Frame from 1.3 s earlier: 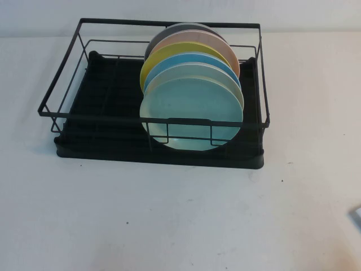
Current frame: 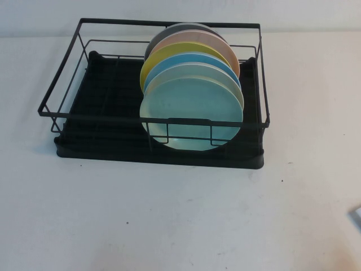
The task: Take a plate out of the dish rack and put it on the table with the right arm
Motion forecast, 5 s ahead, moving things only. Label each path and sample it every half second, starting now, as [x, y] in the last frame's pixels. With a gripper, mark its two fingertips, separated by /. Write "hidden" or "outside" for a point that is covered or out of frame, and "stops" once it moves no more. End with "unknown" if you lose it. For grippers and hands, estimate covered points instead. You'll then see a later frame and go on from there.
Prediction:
teal plate: [191, 114] [191, 114] [191, 114] [191, 114] [191, 114] [191, 114] [189, 113] [188, 112] [185, 96] [183, 95] [186, 153]
robot's right gripper: outside outside outside [302, 101]/[302, 101] [214, 104]/[220, 98] [210, 95]/[221, 80] [205, 93]/[214, 79] [208, 94]/[217, 81] [209, 91]/[212, 87] [222, 11]/[227, 6] [241, 147]/[245, 146]

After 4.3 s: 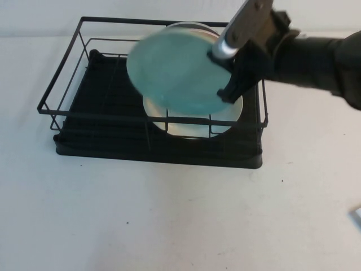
teal plate: [181, 72] [185, 130] [189, 187] [186, 207] stops
robot's right gripper: [213, 52]/[217, 47] [239, 58]/[244, 55] [234, 198]/[238, 199] [220, 200]/[225, 201] [227, 183]/[243, 186] [265, 178]/[265, 178] [305, 220]/[305, 220] outside outside outside outside

